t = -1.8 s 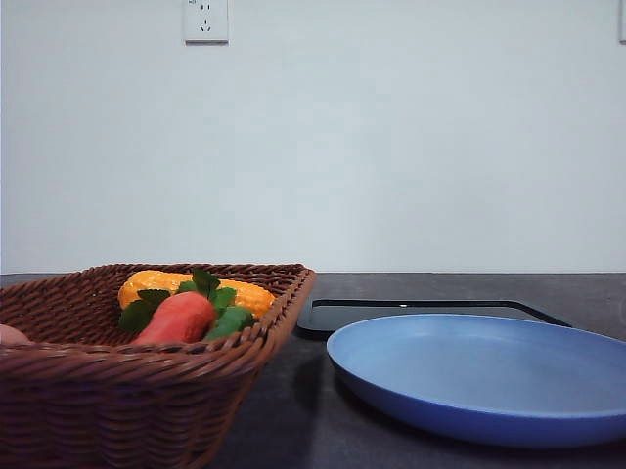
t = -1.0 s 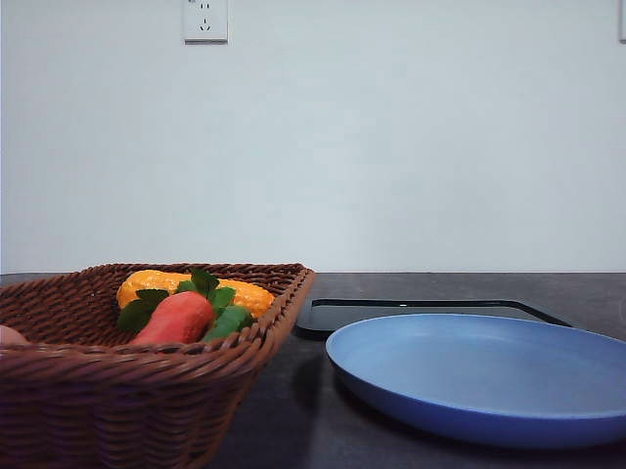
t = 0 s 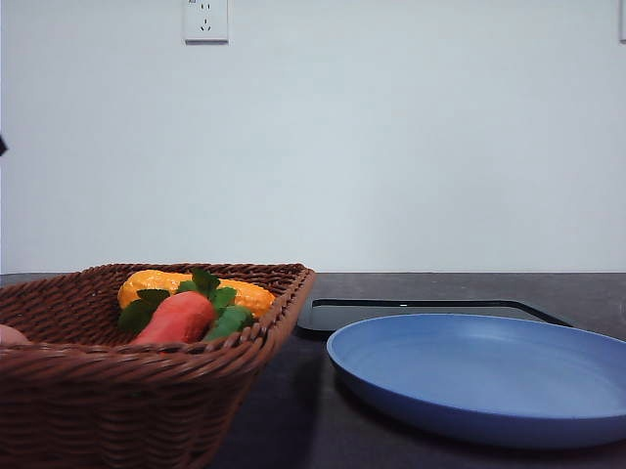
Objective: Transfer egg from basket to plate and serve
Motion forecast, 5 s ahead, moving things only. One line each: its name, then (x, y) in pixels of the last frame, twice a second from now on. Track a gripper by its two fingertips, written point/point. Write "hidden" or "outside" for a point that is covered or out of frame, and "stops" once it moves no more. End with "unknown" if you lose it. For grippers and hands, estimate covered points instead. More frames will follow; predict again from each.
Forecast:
blue plate: (501, 379) (501, 379) (501, 379) (498, 371) (545, 308) (559, 285) (560, 282) (560, 282) (524, 258) (471, 244) (458, 244)
brown egg: (0, 358) (0, 358) (0, 358) (0, 358) (0, 358) (0, 358) (0, 358) hidden (131, 228) (349, 86) (410, 198)
left gripper: (6, 150)/(0, 182) (32, 147)/(8, 178) (57, 143)/(15, 174) (71, 139)/(16, 177) (42, 162)/(3, 188) (36, 284)/(0, 286) (42, 357)/(0, 351) (36, 375)/(0, 368) (140, 271)/(77, 252) (388, 85)/(319, 109) (454, 204)/(383, 216)
right gripper: outside outside (590, 362)/(624, 396) (600, 351)/(624, 380) outside outside outside outside (623, 234)/(624, 259) (583, 231)/(603, 257) (566, 231)/(590, 257)

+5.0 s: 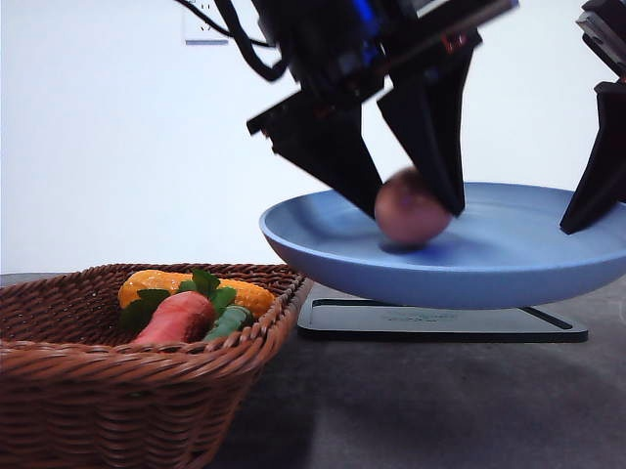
blue plate: (458, 244) (458, 251) (449, 261) (439, 270) (433, 294) (432, 304) stops
brown egg: (413, 207) (417, 219) (433, 240) (449, 262) (452, 288) (460, 297) (466, 295) (472, 294) (480, 294) (488, 292) (487, 292)
left gripper: (458, 213)/(386, 225) (472, 222)/(389, 239) outside outside outside outside outside outside outside (27, 116)/(0, 137) outside
right gripper: (565, 231)/(589, 257) (569, 234)/(592, 261) (545, 252)/(563, 270) (521, 270)/(535, 278) (509, 294)/(521, 300) (505, 280)/(528, 294) (538, 191)/(551, 197) (556, 132)/(562, 134) (559, 103)/(565, 106) (560, 88)/(566, 91) (560, 88)/(566, 91)

